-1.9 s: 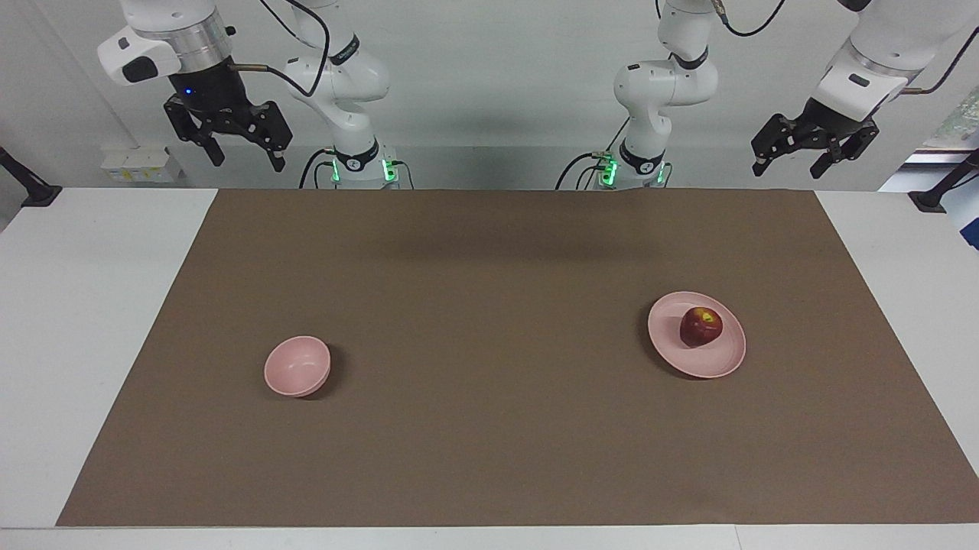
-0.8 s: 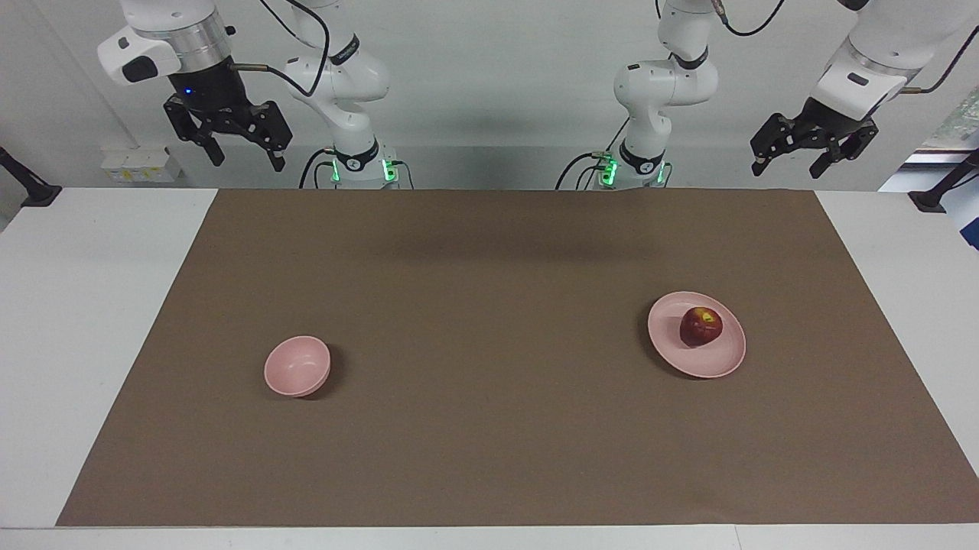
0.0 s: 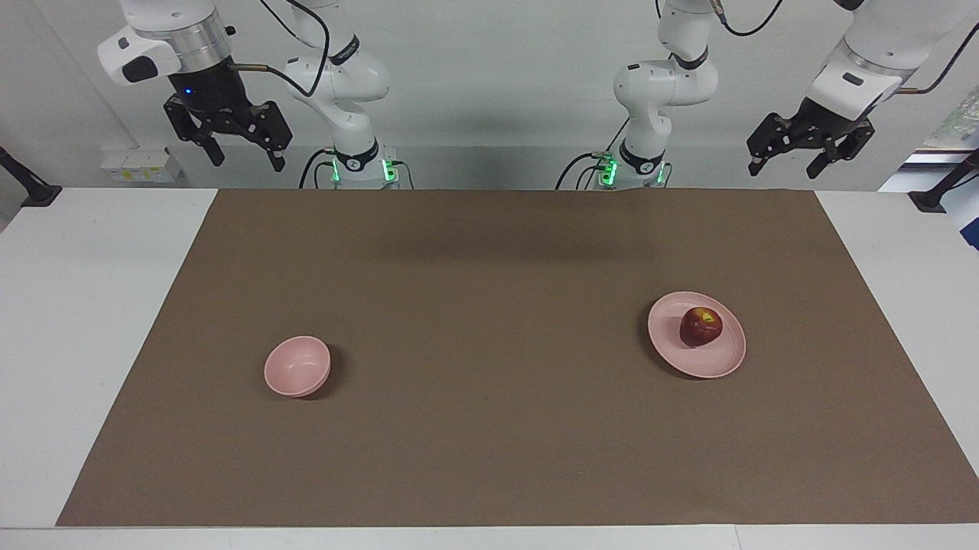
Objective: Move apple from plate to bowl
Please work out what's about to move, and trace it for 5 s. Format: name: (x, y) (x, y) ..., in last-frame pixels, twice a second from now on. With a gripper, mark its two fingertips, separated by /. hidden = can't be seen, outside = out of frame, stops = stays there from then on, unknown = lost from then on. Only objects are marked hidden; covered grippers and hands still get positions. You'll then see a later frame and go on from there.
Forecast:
red apple: (701, 325) (701, 325) (701, 325) (701, 325) (701, 325) (701, 325) (701, 325) (701, 325) (701, 323) (705, 306) (662, 285)
robot's left gripper: (755, 171)/(809, 173) (754, 171)/(809, 173) (743, 179)/(798, 182) (726, 214)/(779, 218) (704, 270)/(754, 274) (686, 304)/(731, 308) (684, 327)/(727, 330) (681, 333)/(724, 335) (682, 330)/(718, 332) (690, 311)/(728, 313) (654, 292)/(687, 289)

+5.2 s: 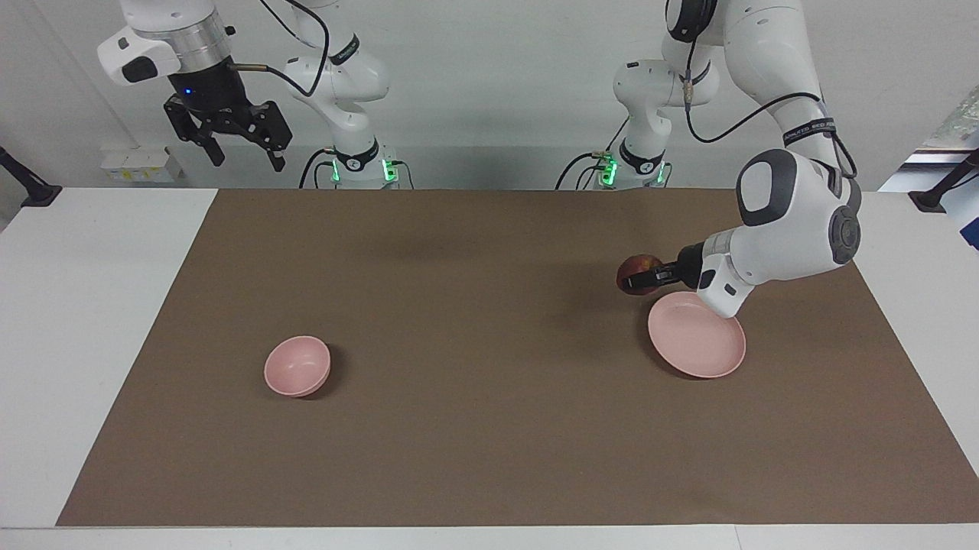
red apple: (641, 275) (587, 247) (534, 214) (482, 182) (455, 161) (436, 149) (422, 142) (417, 140) (415, 138) (415, 137) (388, 167)
robot's left gripper: (626, 285)/(654, 278) (574, 259)/(594, 248) (523, 222)/(541, 206) (460, 193)/(479, 176) (445, 176)/(464, 158) (424, 161)/(444, 144) (412, 156)/(432, 139) (405, 150)/(426, 133) (405, 149)/(425, 132) (405, 159)/(428, 138) (421, 193)/(446, 175)
robot's right gripper: (222, 161)/(279, 167) (258, 168)/(310, 164) (332, 174)/(376, 157) (392, 157)/(429, 128) (398, 161)/(425, 126) (406, 167)/(424, 129) (410, 165)/(426, 127) (418, 162)/(434, 125) (421, 161)/(435, 131) (418, 166)/(431, 137) (395, 187)/(413, 164)

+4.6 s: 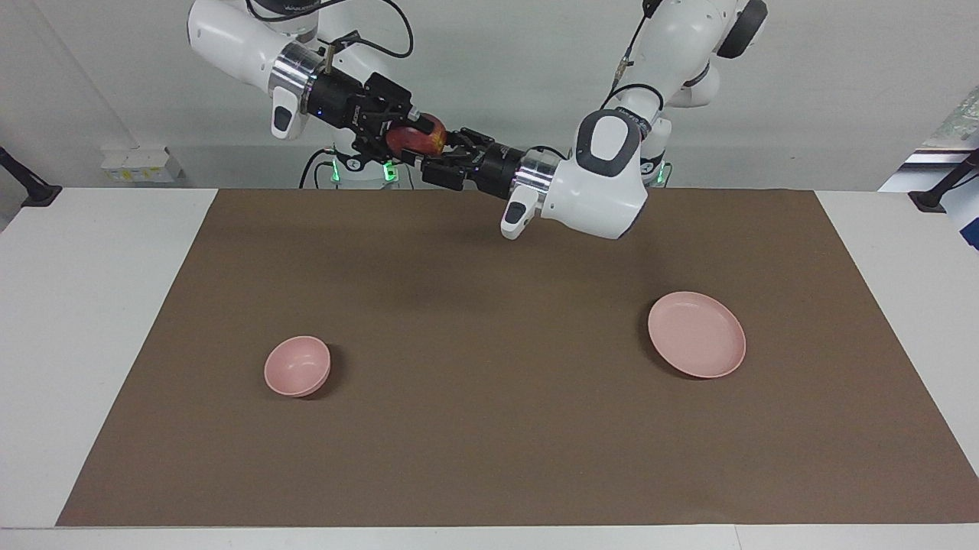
red apple: (415, 137) (380, 176) (341, 216) (308, 253) (285, 299) (275, 332) (282, 350) (288, 361) (292, 365) stops
robot's left gripper: (407, 162)/(430, 142) (427, 202)/(452, 185) (466, 244)/(496, 231) (512, 279)/(551, 273) (563, 303)/(606, 300) (591, 313)/(634, 312) (592, 319)/(636, 317) (633, 327)/(679, 328) (685, 308)/(733, 311) (712, 263)/(763, 265) (741, 214)/(794, 216)
robot's right gripper: (414, 169)/(428, 141) (384, 195)/(404, 174) (322, 227)/(356, 219) (288, 265)/(328, 265) (261, 306)/(304, 311) (255, 342)/(297, 347) (265, 355)/(305, 363) (268, 360)/(307, 368) (266, 359)/(312, 369) (248, 344)/(297, 355) (224, 253)/(275, 266)

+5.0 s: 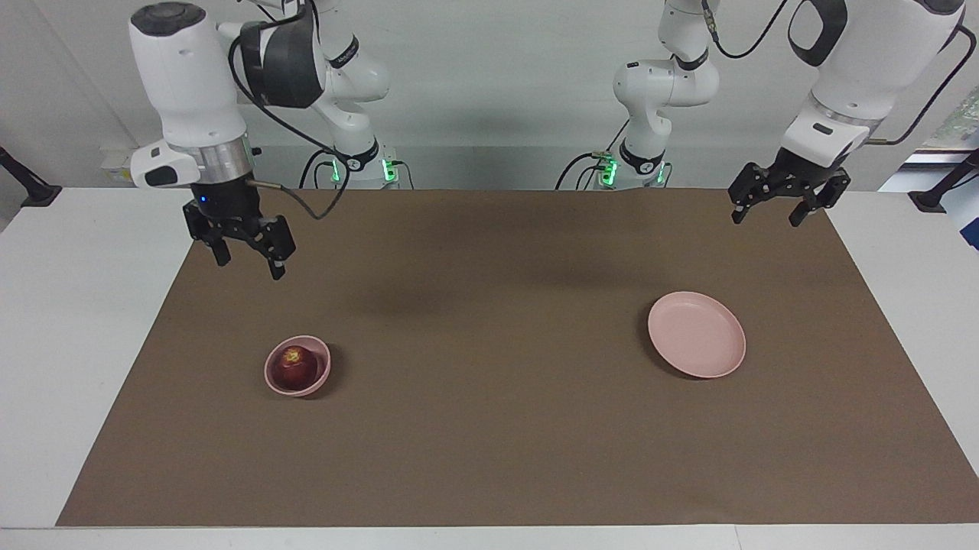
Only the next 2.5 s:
robot's left gripper: (741, 211)/(794, 213) (738, 196)/(791, 198) (744, 190)/(796, 191) stops
robot's right gripper: (223, 246)/(274, 260) (226, 179)/(278, 191) (214, 172)/(269, 183) (211, 173)/(267, 183) (217, 171)/(273, 179) (221, 167)/(278, 174)

